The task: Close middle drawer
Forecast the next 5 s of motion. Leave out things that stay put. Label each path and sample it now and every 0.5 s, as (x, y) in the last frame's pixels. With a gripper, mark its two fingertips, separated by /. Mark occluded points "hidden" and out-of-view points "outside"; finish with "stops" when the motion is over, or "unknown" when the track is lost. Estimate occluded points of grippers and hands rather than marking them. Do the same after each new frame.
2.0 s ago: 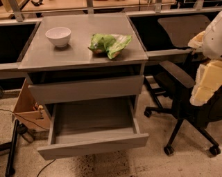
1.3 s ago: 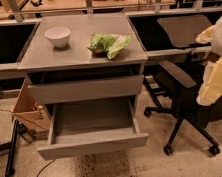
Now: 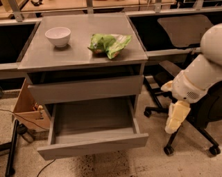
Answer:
robot gripper: (163, 88)/(170, 131) (153, 104)/(161, 141) (149, 109)/(158, 143) (148, 114)/(155, 146) (146, 125)/(152, 151) (142, 135)/(145, 150) (137, 145)/(138, 149) (134, 146)/(136, 150) (133, 148)/(134, 151) (131, 147)/(133, 150) (129, 145)/(131, 148)

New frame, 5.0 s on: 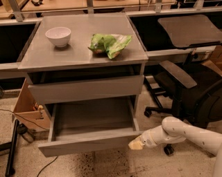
grey wooden drawer: (93, 125) (93, 123) (92, 120) (92, 118) (92, 115) (91, 113) (91, 111) (91, 109) (90, 108) stops
robot gripper: (129, 145)/(131, 148) (129, 140)/(131, 143) (128, 135)/(130, 138) (127, 130)/(129, 133) (124, 125)/(126, 128) (122, 121)/(123, 124) (119, 118)/(121, 121) (118, 115)/(119, 118) (117, 112)/(118, 114) (118, 113)/(120, 116) (119, 115)/(120, 118)

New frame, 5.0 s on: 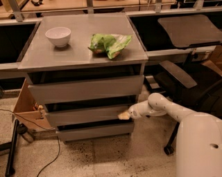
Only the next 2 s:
robot gripper: (119, 115)/(120, 118) (119, 119)/(121, 121) (118, 120)/(120, 123) (117, 122)/(119, 125) (117, 123)/(118, 126)

